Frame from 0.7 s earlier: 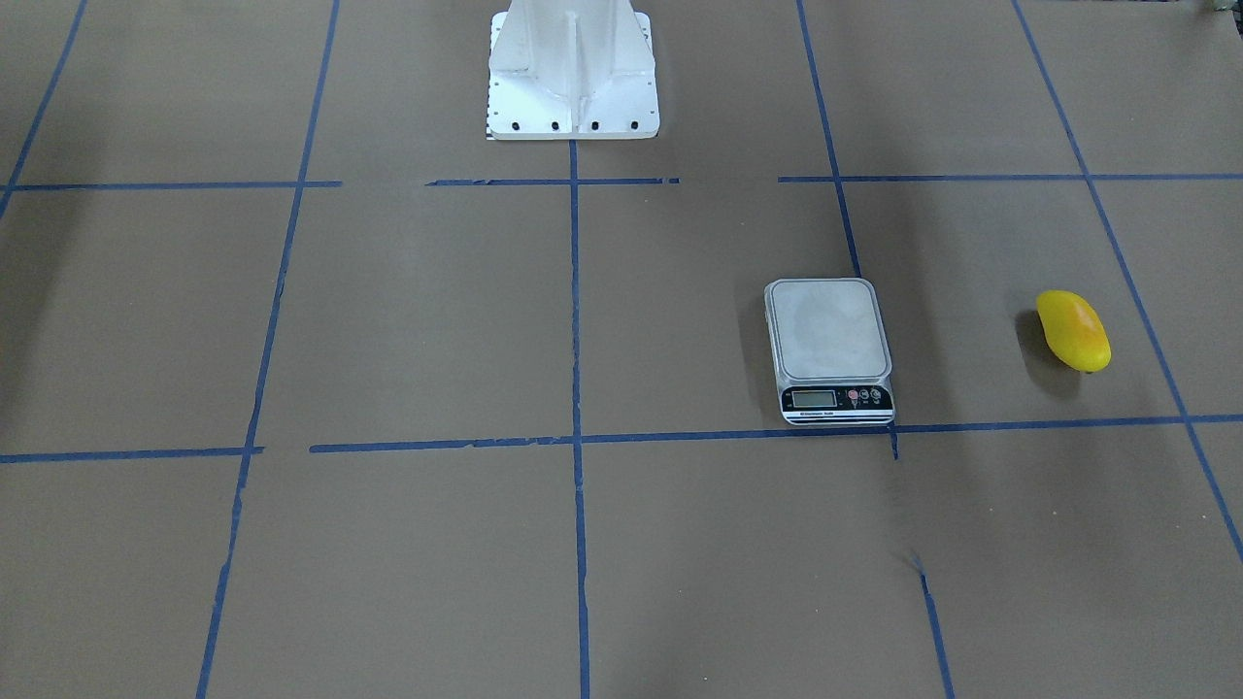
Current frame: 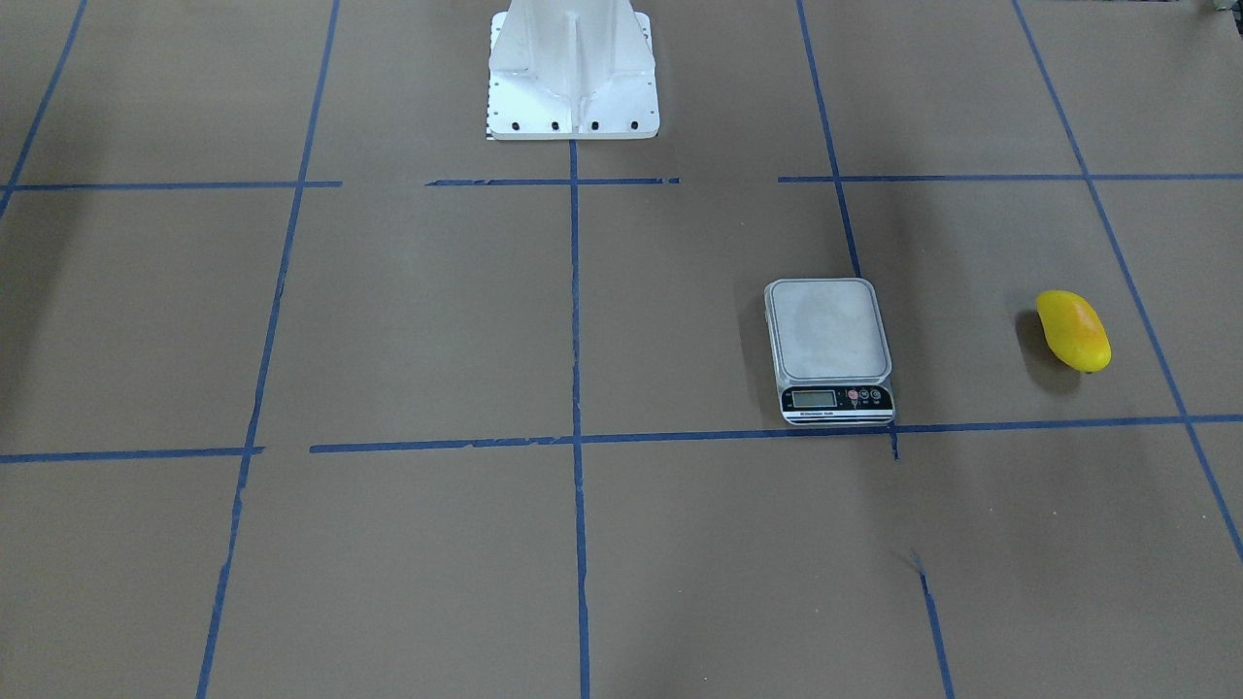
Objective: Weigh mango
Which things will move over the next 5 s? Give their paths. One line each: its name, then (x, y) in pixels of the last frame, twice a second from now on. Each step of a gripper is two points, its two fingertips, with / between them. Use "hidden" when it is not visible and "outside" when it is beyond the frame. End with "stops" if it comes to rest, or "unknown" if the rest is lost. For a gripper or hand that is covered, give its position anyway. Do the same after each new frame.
yellow mango: (1072, 330) (1072, 330) (1072, 330) (1072, 328) (1072, 319) (1072, 309) (1057, 294) (970, 305) (869, 320) (854, 324) (851, 325)
robot's left gripper: outside outside/(1199, 289) (1159, 310)/(1095, 316) (1125, 322)/(1064, 328) (1109, 322)/(1050, 327) (1088, 309)/(1046, 311) (1051, 291)/(1005, 294) (919, 306)/(875, 310) (879, 317)/(836, 320) (884, 320)/(829, 322) (1003, 329)/(929, 331)

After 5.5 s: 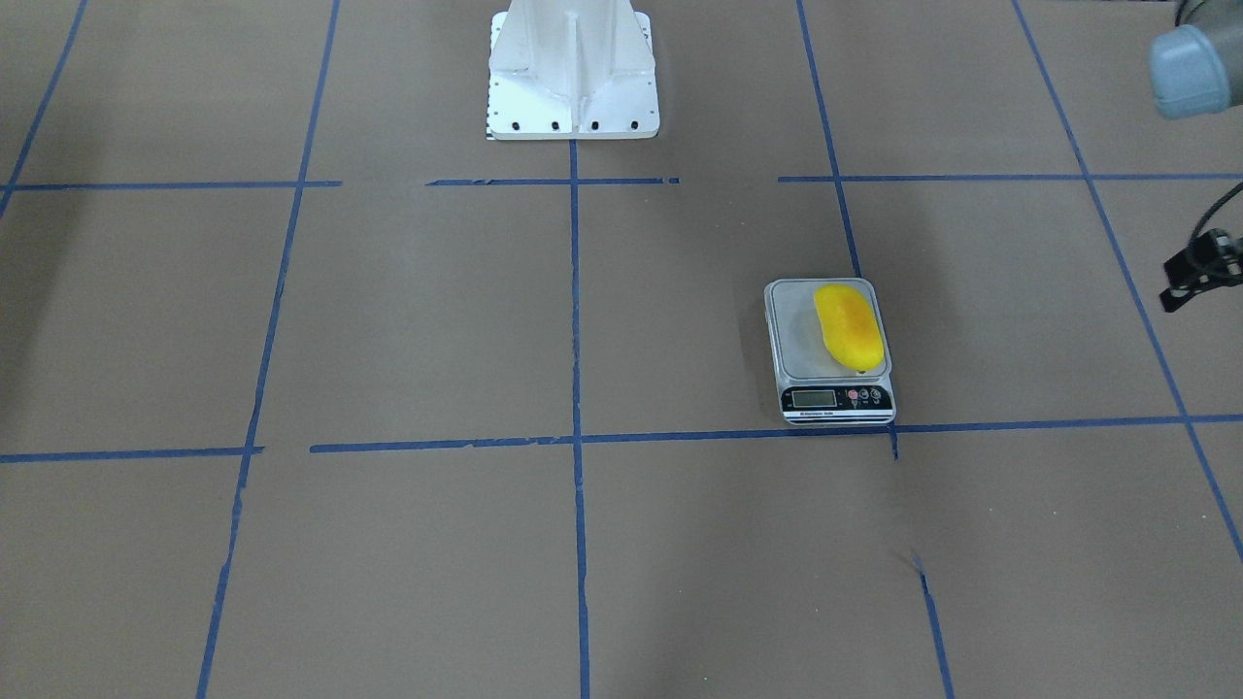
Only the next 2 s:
robot's left gripper: outside/(1174, 302) outside stops

